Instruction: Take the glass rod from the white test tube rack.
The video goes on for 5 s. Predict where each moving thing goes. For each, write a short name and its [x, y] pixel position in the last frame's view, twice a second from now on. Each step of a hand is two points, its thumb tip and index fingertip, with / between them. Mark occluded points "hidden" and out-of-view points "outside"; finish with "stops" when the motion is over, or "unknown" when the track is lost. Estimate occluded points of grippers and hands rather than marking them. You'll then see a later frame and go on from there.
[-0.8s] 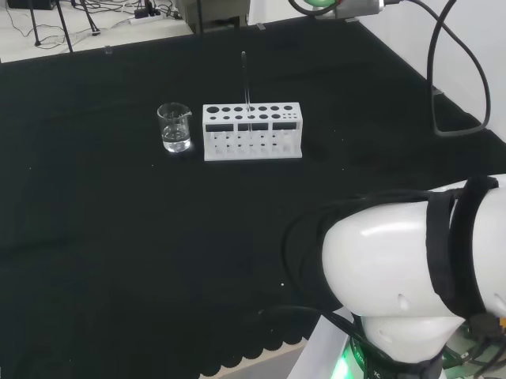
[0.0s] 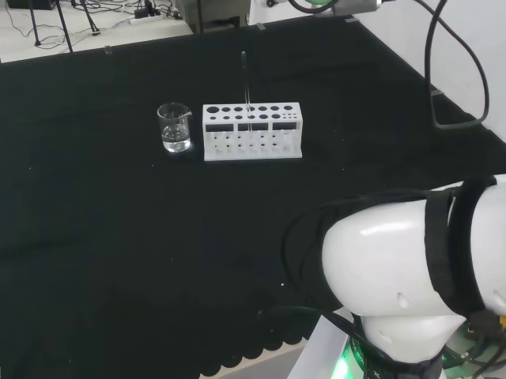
white robot hand: outside outside outside [250, 9]/[240, 9] [243, 23]/[232, 23] [241, 44]/[231, 44] [242, 53]/[231, 54] [246, 62]/[235, 63] [247, 66]/[236, 67] stops

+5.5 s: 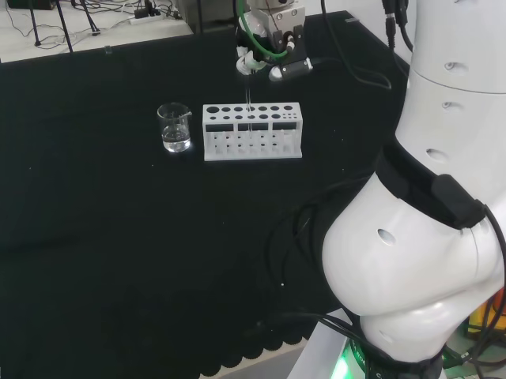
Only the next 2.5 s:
clear glass rod: [248, 99] [249, 95] [253, 68] [255, 50] [244, 41] [232, 39]
white robot hand: [251, 66]/[244, 69] [253, 66]/[246, 66] [257, 38]/[250, 37] [259, 16]/[251, 15] [248, 5]/[240, 4] [236, 2]/[228, 2]

